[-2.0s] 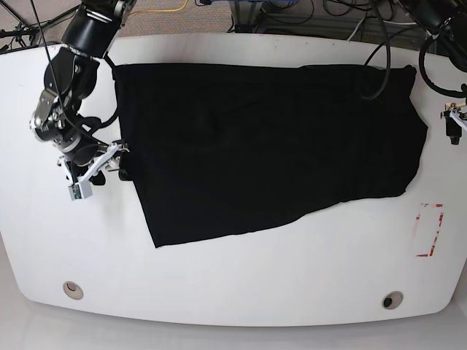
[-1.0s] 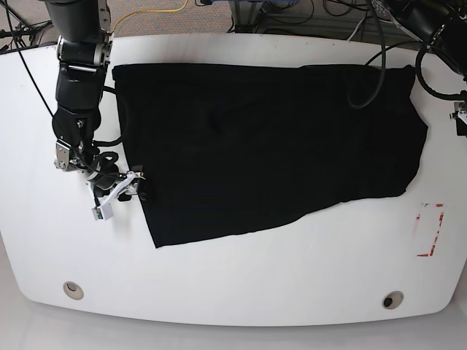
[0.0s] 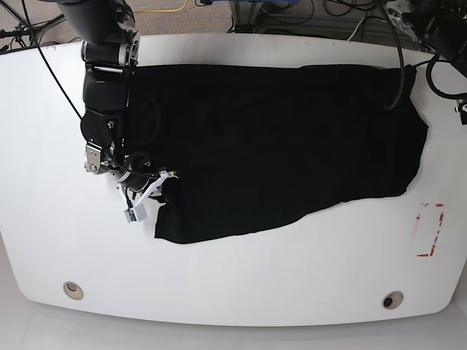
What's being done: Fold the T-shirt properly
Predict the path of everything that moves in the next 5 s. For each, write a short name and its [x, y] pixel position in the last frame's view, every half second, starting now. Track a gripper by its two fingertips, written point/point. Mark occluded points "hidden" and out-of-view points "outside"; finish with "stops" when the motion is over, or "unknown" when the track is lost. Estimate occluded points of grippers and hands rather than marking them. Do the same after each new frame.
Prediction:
black T-shirt: [261, 144] [261, 144] [261, 144] [261, 144] [261, 144] [261, 144] [261, 144] [261, 146] [260, 142] [266, 147] [266, 172]
robot's left gripper: outside outside/[445, 135] [454, 133]/[425, 140] [439, 143]/[409, 145] [448, 157]/[415, 154] [442, 150]/[410, 147] [428, 144]/[397, 142] [412, 148]/[399, 146] [401, 152]/[398, 151] [423, 187]/[421, 186] [429, 231]/[426, 230]
robot's right gripper: [177, 199]/[169, 200] [174, 198]/[172, 198] [174, 198]/[172, 198] [175, 198]/[173, 198] [175, 197]/[173, 197] [175, 197]/[173, 198] [175, 197]/[173, 198] [175, 197]/[173, 198] [173, 187]/[171, 187] [149, 194]/[148, 195] [122, 241]/[121, 241]

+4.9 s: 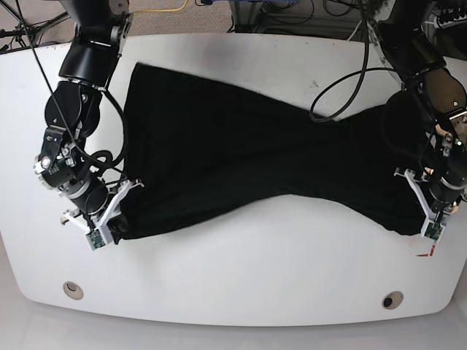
black T-shirt: [266, 154] [266, 246] [256, 302] [247, 275] [258, 192] [260, 174] [262, 156] [263, 149] stops
robot's left gripper: [427, 219]/[424, 218] [449, 301]/[446, 300] outside [431, 284]/[428, 282] [389, 162]/[386, 161] [396, 129]/[394, 128] [405, 122]/[403, 120] [433, 126]/[401, 104] [457, 141]/[422, 127] [451, 140]/[420, 134] [432, 121]/[411, 115]
robot's right gripper: [129, 231]/[127, 232] [92, 301]/[91, 302] outside [71, 256]/[69, 256] [119, 143]/[118, 143] [120, 109]/[118, 109] [128, 99]/[118, 101] [137, 101]/[110, 107] [140, 110]/[113, 116] [136, 125]/[108, 130] [130, 133]/[110, 135]

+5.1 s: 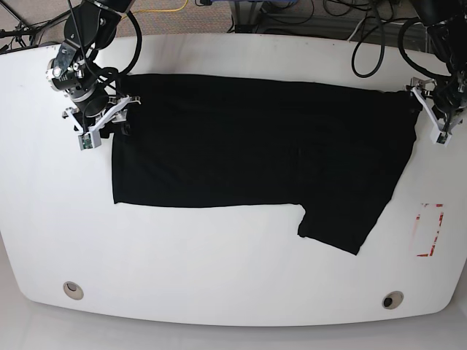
robot's left gripper: [429, 123]/[408, 116] [428, 126]/[407, 119] [433, 124]/[412, 116] [434, 124]/[412, 116] [434, 124]/[412, 116] [433, 119]/[412, 111] [433, 120]/[412, 112] [440, 142]/[418, 133] [449, 162]/[419, 151] [456, 167]/[426, 157] [456, 168]/[426, 158]
robot's right gripper: [128, 136]/[108, 139] [119, 137]/[99, 138] [110, 132]/[91, 132] [106, 129]/[104, 129] [97, 141]/[95, 141] [99, 151]/[97, 151] [108, 156]/[97, 156] [99, 177]/[72, 177] [103, 198]/[79, 194] [122, 205]/[101, 201] [131, 207]/[112, 203]

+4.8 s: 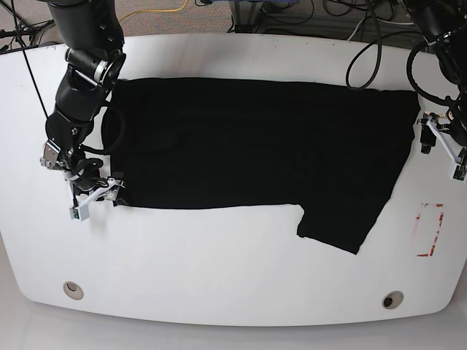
black T-shirt: [261, 150] [261, 150] [261, 150] [261, 150] [261, 150] [261, 150] [261, 149] [263, 151] [273, 151] [293, 152] [292, 154]
robot's left gripper: [456, 168]/[426, 158] [464, 168]/[434, 158] [454, 189]/[421, 185] [405, 206]/[374, 205] [386, 208]/[356, 205] [380, 208]/[362, 206] [371, 207]/[370, 207] [378, 211]/[376, 211] [392, 209]/[391, 209] [411, 203]/[409, 202] [408, 192]/[406, 191]
robot's right gripper: [124, 205]/[104, 201] [127, 203]/[121, 202] [125, 201]/[123, 201] [126, 199]/[124, 199] [126, 199]/[124, 198] [125, 199]/[124, 199] [122, 198]/[120, 198] [105, 205]/[103, 205] [94, 195]/[92, 196] [86, 175]/[84, 175] [109, 185]/[90, 187]

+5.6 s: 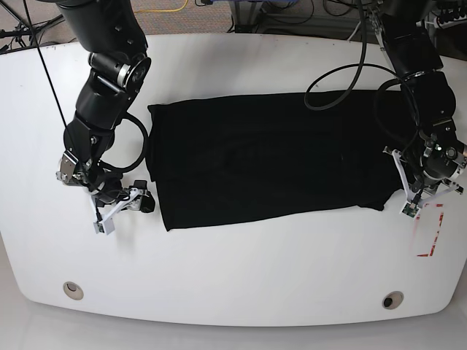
black T-shirt: [290, 156] [290, 156] [290, 156] [289, 157] [287, 158] [280, 155] [276, 150] [278, 137] [283, 119] [285, 108] [286, 105]
robot's left gripper: [411, 189]/[410, 189] [411, 189]/[410, 188] [410, 185]/[408, 185] [410, 185]/[409, 184] [410, 191]/[409, 190] [411, 195]/[410, 194] [414, 199]/[413, 198] [422, 181]/[421, 180] [420, 147]/[419, 146] [427, 138]/[413, 128] [434, 151]/[405, 128]
robot's right gripper: [148, 213]/[128, 210] [178, 213]/[158, 212] [190, 215]/[171, 214] [178, 216]/[177, 216] [170, 223]/[170, 223] [143, 217]/[142, 217] [121, 206]/[121, 206] [125, 176]/[124, 176] [130, 141]/[129, 141] [138, 115]/[136, 115] [146, 113]/[112, 119]

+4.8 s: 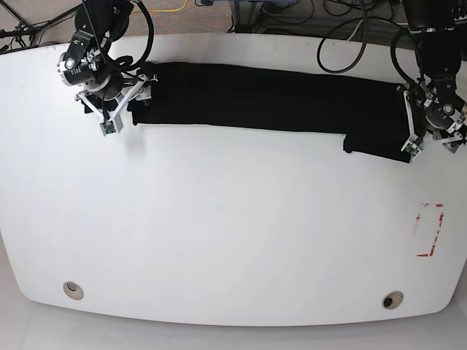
black T-shirt: [286, 104] [286, 105] [286, 105] [280, 114] [270, 128] [256, 146] [254, 151] [256, 152] stops
robot's left gripper: [435, 141]/[406, 118] [454, 179]/[422, 159] [436, 153]/[425, 145] [426, 122]/[422, 118] [405, 143]/[400, 140] [388, 163]/[382, 160] [405, 184]/[377, 169] [398, 220]/[367, 206] [383, 208]/[354, 200] [382, 202]/[354, 194] [385, 200]/[358, 192]
robot's right gripper: [150, 105]/[117, 111] [151, 130]/[120, 134] [156, 127]/[148, 128] [159, 107]/[151, 108] [144, 130]/[137, 131] [120, 151]/[113, 152] [122, 154]/[115, 154] [125, 157]/[119, 156] [127, 158]/[121, 158] stops

